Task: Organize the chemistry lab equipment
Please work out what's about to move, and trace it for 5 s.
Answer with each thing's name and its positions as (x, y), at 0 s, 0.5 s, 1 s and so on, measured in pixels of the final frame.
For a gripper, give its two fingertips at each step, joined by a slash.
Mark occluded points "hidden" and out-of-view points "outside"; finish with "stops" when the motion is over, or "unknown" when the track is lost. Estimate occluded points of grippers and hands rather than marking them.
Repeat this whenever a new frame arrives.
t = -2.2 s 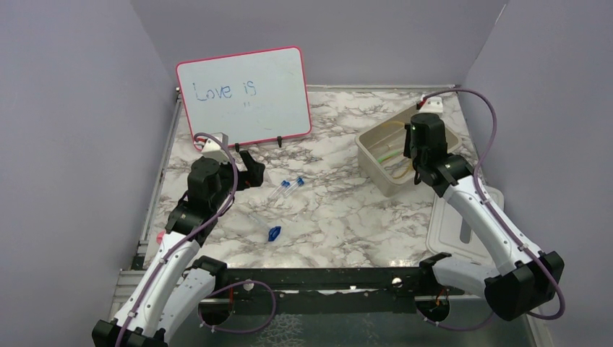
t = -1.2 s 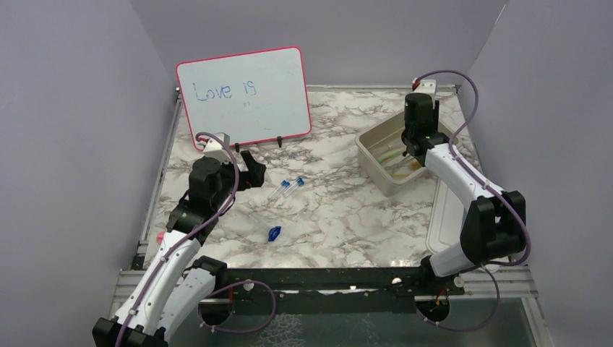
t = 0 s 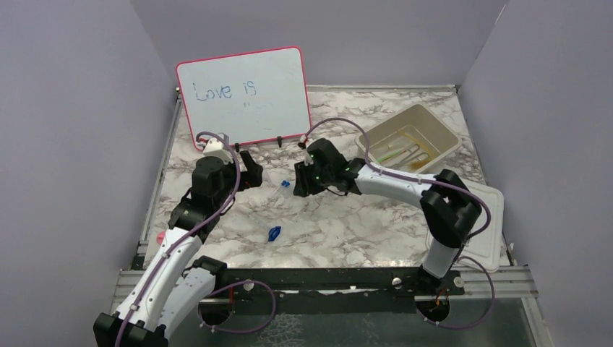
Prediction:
robot's left gripper: (235, 170)/(261, 166) (211, 177)/(236, 166) (201, 178)/(224, 165) (196, 180)/(219, 166) (192, 181)/(215, 166) (196, 178)/(220, 164) (205, 174)/(228, 162) (208, 174)/(232, 162) (208, 174)/(232, 162) (208, 174)/(232, 163) (216, 183)/(241, 170)
robot's right gripper: (295, 193)/(302, 190) (274, 209)/(281, 204) (267, 208)/(272, 203) (263, 209)/(267, 205) (267, 205)/(268, 205) (279, 168)/(279, 168) (379, 108)/(380, 108) (411, 128)/(411, 129) (403, 144)/(403, 145) (401, 146)/(404, 150) (404, 127)/(413, 137)

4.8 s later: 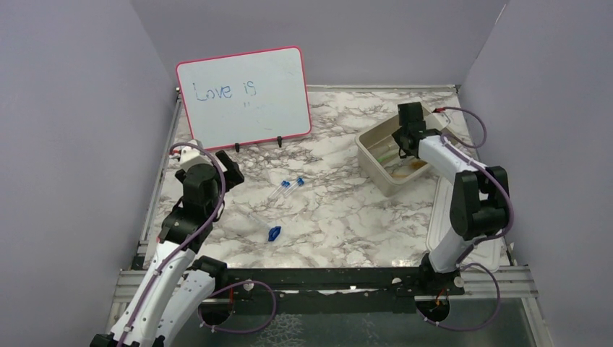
graduated cylinder with blue base: (263, 225) (263, 225) (263, 225) (260, 222) (258, 218) (274, 194) (281, 178) (284, 177) (304, 157) (382, 126) (399, 152)
robot's left gripper: (210, 175)/(235, 164) (229, 207)/(247, 195) (236, 217)/(248, 207) (243, 211)/(246, 208) (244, 193)/(248, 191) (271, 166)/(275, 165) (280, 149)/(283, 148) (281, 149)/(284, 148) (255, 147)/(275, 144) (248, 157)/(270, 156) (247, 156)/(270, 156)
robot's right gripper: (402, 136)/(408, 144) (404, 119)/(414, 127) (396, 119)/(408, 124) (391, 118)/(402, 122) (375, 126)/(386, 129) (309, 163)/(319, 162) (282, 171)/(289, 172) (278, 173)/(279, 173) (301, 150)/(303, 151) (385, 119)/(389, 121) (403, 142)/(406, 145)

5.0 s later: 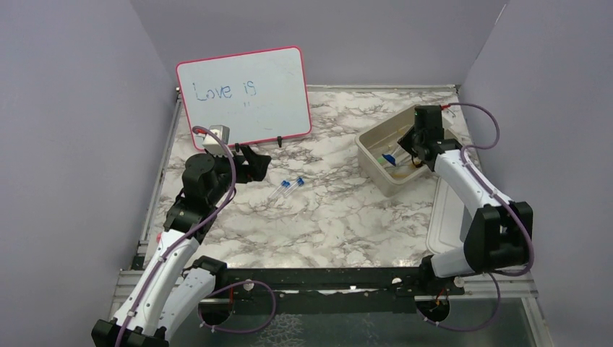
blue-capped test tube: (295, 187) (295, 187) (295, 187) (295, 187) (295, 187) (295, 187) (295, 187) (295, 187) hidden hidden (307, 160)
robot's left gripper: (247, 156)/(270, 156) (250, 157)/(272, 158) (255, 160)/(277, 161) (265, 167)/(280, 168) (289, 187)/(299, 189) (293, 189)/(301, 190) (291, 189)/(299, 190) (294, 189)/(301, 191) (295, 191)/(298, 192) (299, 175)/(301, 176) (305, 168)/(307, 169)
robot's right gripper: (403, 141)/(407, 144) (398, 153)/(401, 156) (395, 148)/(404, 158) (396, 122)/(407, 130) (343, 151)/(350, 152) (341, 160)/(345, 161) (340, 161)/(344, 162) (339, 162)/(343, 163) (339, 163)/(343, 165) (323, 172)/(331, 173) (308, 152)/(316, 155)

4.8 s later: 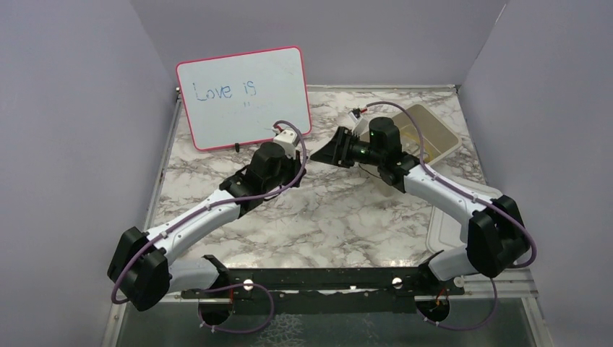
blue-capped test tube: (307, 160) hidden hidden hidden hidden hidden hidden hidden hidden (259, 159) (259, 159)
robot's left gripper: (303, 169)/(305, 170) (306, 168)/(308, 169) (298, 166)/(308, 170) (236, 145)/(259, 144) (201, 146)/(225, 138) (202, 151)/(226, 142) (203, 151)/(227, 142) (204, 151)/(228, 142) (204, 151)/(229, 142) (205, 151)/(229, 143) (210, 150)/(237, 142)
robot's right gripper: (312, 156)/(319, 158) (305, 157)/(309, 158) (305, 157)/(307, 157) (288, 146)/(289, 145) (254, 144)/(256, 142) (253, 148)/(255, 146) (253, 154)/(255, 153) (255, 158)/(256, 156) (255, 159)/(260, 154) (254, 158)/(265, 148) (285, 157)/(298, 156)

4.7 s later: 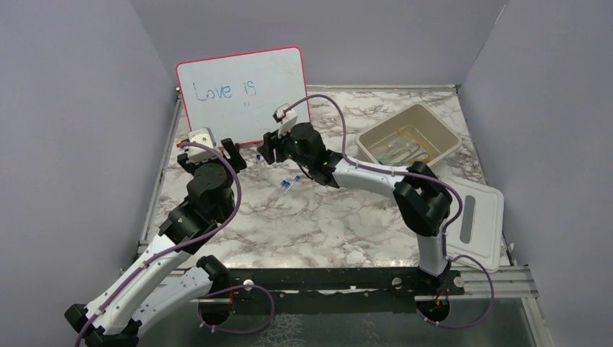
blue-capped test tube: (292, 185) (292, 185) (292, 185) (292, 185) (292, 185) (292, 185) hidden hidden hidden hidden (303, 161)
robot's left gripper: (205, 151)/(231, 142) (215, 150)/(243, 143) (219, 149)/(246, 144) (219, 149)/(247, 144) (220, 149)/(248, 144) (220, 149)/(248, 144) (221, 149)/(249, 145) (222, 150)/(250, 145) (222, 150)/(250, 145) (223, 150)/(250, 145) (249, 157)/(275, 159)
robot's right gripper: (259, 148)/(272, 140) (300, 168)/(311, 168) (296, 170)/(308, 171) (293, 177)/(305, 176) (296, 182)/(301, 180) (294, 187)/(306, 183) (295, 192)/(310, 188) (298, 194)/(304, 193) (294, 199)/(310, 195) (297, 202)/(300, 201) (300, 178)/(302, 178)

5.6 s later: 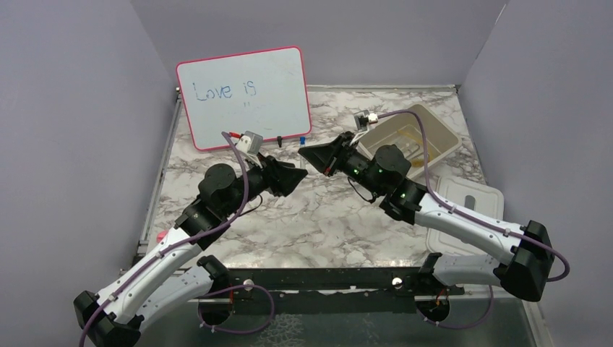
blue-capped test tube: (303, 150) (300, 153) (299, 155) (297, 158) (281, 159) (266, 160) (258, 161) stops
robot's left gripper: (296, 165)/(307, 170) (302, 169)/(303, 170) (299, 171)/(300, 172) (298, 173)/(299, 174) (250, 154)/(269, 155) (220, 141)/(241, 137) stops
robot's right gripper: (300, 150)/(302, 149) (298, 153)/(299, 153) (294, 152)/(299, 150) (296, 151)/(298, 151) (289, 141)/(290, 140) (264, 158)/(265, 156) (252, 163)/(253, 161) (251, 162)/(252, 161) (253, 158)/(255, 157) stops

